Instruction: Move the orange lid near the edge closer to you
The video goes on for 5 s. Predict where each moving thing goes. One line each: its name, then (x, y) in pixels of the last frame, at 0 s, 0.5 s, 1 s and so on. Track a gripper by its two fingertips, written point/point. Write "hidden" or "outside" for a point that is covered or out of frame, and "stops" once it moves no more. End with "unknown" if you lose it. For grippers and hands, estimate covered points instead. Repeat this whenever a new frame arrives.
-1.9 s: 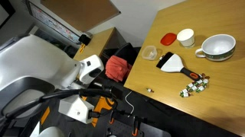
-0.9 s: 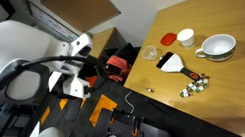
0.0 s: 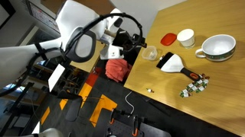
gripper: (146, 45)/(133, 48) (150, 41)/(136, 44) (149, 37)/(136, 40) (159, 31)/(147, 33) (170, 35)/(158, 35) (173, 39)/(162, 39) (174, 41)/(163, 41) (174, 42)/(164, 41) (175, 43)/(166, 41) (175, 44)/(169, 42) (174, 44)/(170, 43)

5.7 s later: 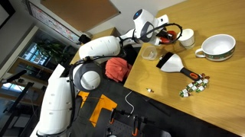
orange-red plastic lid: (168, 37) (156, 28) (149, 37) (140, 53) (130, 73) (127, 80) (129, 78) (133, 77) (138, 77) (141, 78) (142, 78)
gripper: (172, 39)/(171, 39) (161, 29)/(160, 29) (156, 35)/(155, 35) (146, 52)/(146, 52) (136, 74)/(135, 74) (133, 86)/(132, 86) (134, 80)/(134, 80) (137, 81)/(137, 81) (142, 81)/(141, 81) (144, 80)/(142, 79) (143, 80)/(135, 78)

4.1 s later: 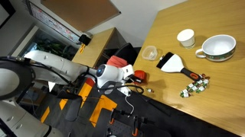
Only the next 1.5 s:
gripper: (143, 81)/(142, 80) (144, 80)/(140, 79) (142, 80)/(134, 77) (143, 75)/(134, 74)

